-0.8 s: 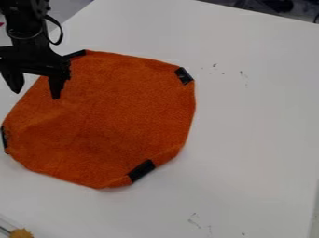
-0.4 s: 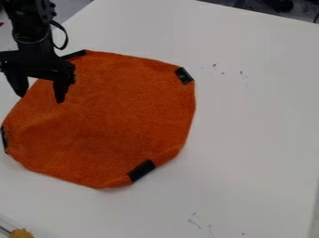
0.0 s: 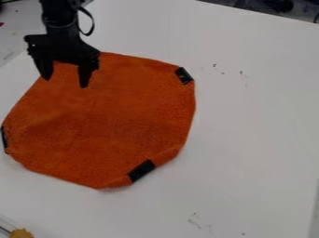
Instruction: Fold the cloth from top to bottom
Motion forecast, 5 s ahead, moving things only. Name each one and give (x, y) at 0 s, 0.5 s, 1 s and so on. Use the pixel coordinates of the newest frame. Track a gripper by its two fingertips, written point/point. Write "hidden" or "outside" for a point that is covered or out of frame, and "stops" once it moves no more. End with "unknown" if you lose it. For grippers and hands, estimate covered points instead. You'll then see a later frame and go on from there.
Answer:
orange cloth: (101, 117) (101, 117) (101, 117) (101, 117) (103, 116) (105, 115) (106, 113) (104, 115) (100, 118) (96, 121) (95, 121)
black robot gripper: (47, 80)/(83, 88) (106, 63)/(139, 71) (148, 55)/(180, 62) (166, 59)/(197, 66) (173, 63)/(197, 68) (177, 67)/(194, 69) (181, 71)/(190, 71) (166, 79)/(172, 77) (138, 89)/(143, 87) (115, 98)/(120, 97) (104, 104)/(116, 103)

